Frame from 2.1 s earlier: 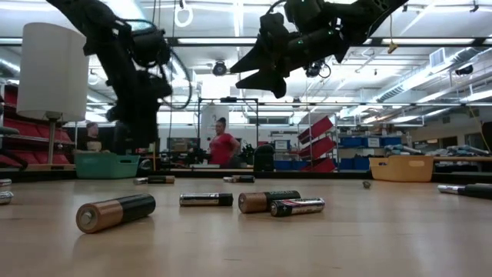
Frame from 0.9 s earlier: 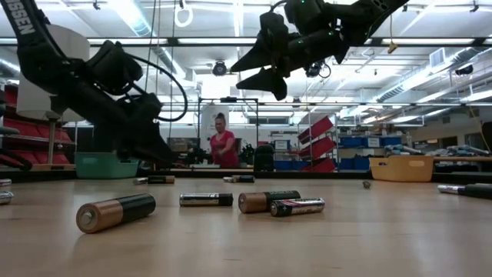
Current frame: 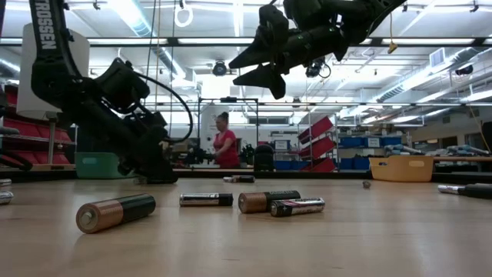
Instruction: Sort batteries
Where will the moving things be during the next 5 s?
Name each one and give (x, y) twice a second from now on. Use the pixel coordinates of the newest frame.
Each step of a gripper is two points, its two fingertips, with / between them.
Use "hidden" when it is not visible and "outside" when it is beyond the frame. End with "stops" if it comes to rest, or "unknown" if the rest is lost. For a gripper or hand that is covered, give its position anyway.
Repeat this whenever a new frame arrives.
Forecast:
copper and black battery: (161, 179) (167, 172) (187, 125) (219, 71) (236, 53) (191, 98) (122, 136) hidden hidden hidden hidden
small silver and black battery: (141, 181) (126, 181) (128, 181) (127, 181) stops
robot's left gripper: (171, 190)/(174, 190) (180, 181)/(182, 180) (203, 128)/(205, 125) (233, 67)/(234, 62) (247, 57)/(247, 52) (197, 104)/(199, 102) (117, 133)/(122, 134) (117, 141)/(130, 142) (171, 96)/(169, 85) (194, 83)/(186, 67) (192, 138)/(185, 124)
robot's right gripper: (230, 66)/(234, 81) (230, 66)/(234, 81) (243, 79)/(246, 93) (222, 81)/(226, 97) (223, 74)/(228, 89) (235, 84)/(239, 98) (233, 81)/(237, 95) (232, 78)/(235, 92) (260, 56)/(265, 66) (257, 38)/(265, 49) (276, 28)/(284, 38)

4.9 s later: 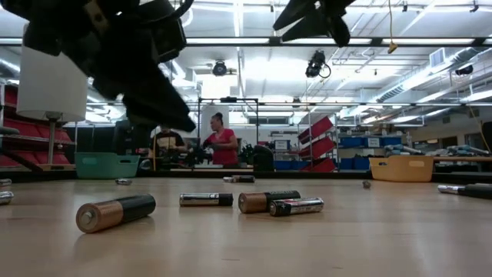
silver and black battery: (206, 199) (206, 199) (206, 199) (204, 199) (214, 152) (234, 82) hidden hidden hidden hidden hidden
robot's left gripper: (193, 131)/(186, 116) (239, 161)/(242, 155) (233, 206)/(237, 208) (217, 227)/(217, 228) (243, 165)/(244, 164) (260, 30)/(261, 27) outside outside outside outside outside
robot's right gripper: (275, 29)/(283, 39) (277, 17)/(283, 28) (278, 12)/(284, 24) (277, 12)/(283, 23) (277, 11)/(283, 23) (294, 14)/(299, 31) (262, 20)/(266, 37) (254, 2)/(256, 20) outside/(254, 7) outside/(253, 0) outside

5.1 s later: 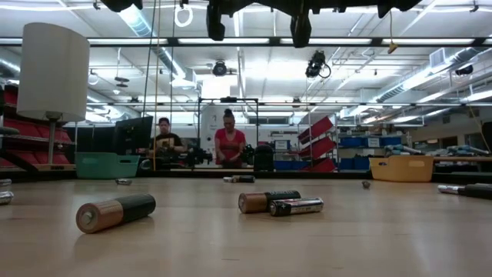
silver and black battery: hidden hidden (268, 3) (317, 84) (369, 122) hidden hidden hidden hidden hidden hidden
robot's left gripper: outside outside outside (257, 42)/(267, 29) (253, 56)/(262, 45) (244, 58)/(253, 49) (245, 58)/(252, 48) (235, 65)/(242, 55) (234, 75)/(242, 64) (209, 78)/(216, 70) (184, 106)/(189, 99)
robot's right gripper: outside outside (265, 3)/(265, 5) (310, 92)/(311, 93) (374, 123)/(376, 123) (397, 128)/(398, 127) (401, 143)/(409, 138) (380, 142)/(390, 139) (351, 135)/(363, 138) (361, 153)/(373, 157) (355, 152)/(367, 156)

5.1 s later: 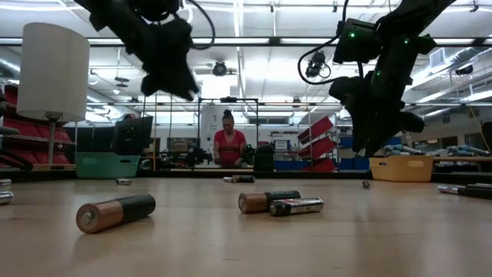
silver and black battery: (453, 189) (453, 189) (453, 189) (453, 189) (453, 189) (453, 189) (447, 189) (408, 175) (357, 129) (296, 62) (259, 22)
robot's left gripper: (194, 99)/(200, 91) (202, 92)/(207, 84) (202, 92)/(206, 84) (208, 85)/(213, 79) (208, 85)/(213, 80) (207, 86)/(212, 80) (206, 88)/(211, 82) (206, 87)/(211, 82) (221, 74)/(224, 62) (247, 44)/(249, 30) (265, 44)/(267, 29)
robot's right gripper: (357, 151)/(368, 156) (295, 63)/(303, 72) (326, 106)/(335, 114) (430, 144)/(443, 151) (434, 163)/(449, 165) (439, 184)/(455, 184) (440, 196)/(451, 197) (408, 181)/(409, 182) (309, 126)/(310, 127) (256, 28)/(256, 30) (255, 19)/(256, 21)

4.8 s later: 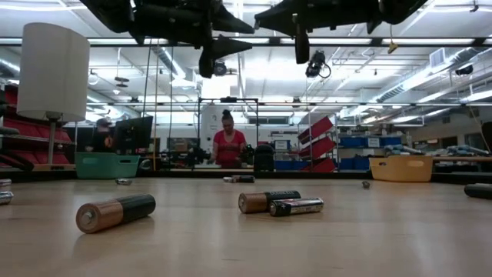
silver and black battery: (260, 22) (258, 25) (254, 38) (236, 55) (251, 46) (276, 40) (279, 39) (285, 47) (293, 58) (344, 95) (386, 133)
robot's left gripper: (253, 46)/(255, 32) (271, 35)/(273, 21) (269, 40)/(269, 37) (228, 69)/(229, 68) (259, 35)/(259, 32) (279, 37)/(280, 34) (282, 36)/(282, 33) (282, 36)/(282, 33) (277, 56)/(281, 41) (220, 93)/(227, 85) (197, 93)/(203, 87)
robot's right gripper: (256, 20)/(256, 21) (255, 24)/(255, 26) (254, 23)/(256, 31) (277, 37)/(280, 49) (267, 28)/(271, 42) (262, 22)/(266, 40) (261, 17)/(263, 36) (259, 27)/(260, 34) (261, 35)/(261, 37) (345, 102)/(347, 102) (388, 140)/(390, 139)

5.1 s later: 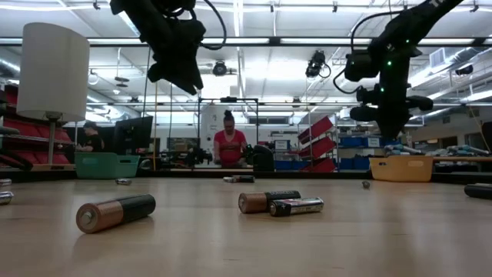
small silver and black battery: (123, 182) (123, 182) (123, 182) (123, 182) (123, 182) (105, 182) (100, 182) stops
robot's left gripper: (195, 93)/(202, 88) (172, 88)/(176, 80) (126, 132)/(125, 124) (136, 152)/(131, 153) (128, 169)/(118, 172) (125, 185)/(114, 189) (152, 149)/(152, 150) (114, 165)/(119, 165) (100, 164)/(108, 164) (91, 175)/(95, 176) (100, 184)/(101, 185)
robot's right gripper: (387, 143)/(391, 141) (365, 132)/(375, 131) (272, 78)/(276, 85) (258, 79)/(262, 88) (253, 70)/(257, 80) (253, 69)/(257, 80) (254, 71)/(257, 81) (253, 68)/(256, 78) stops

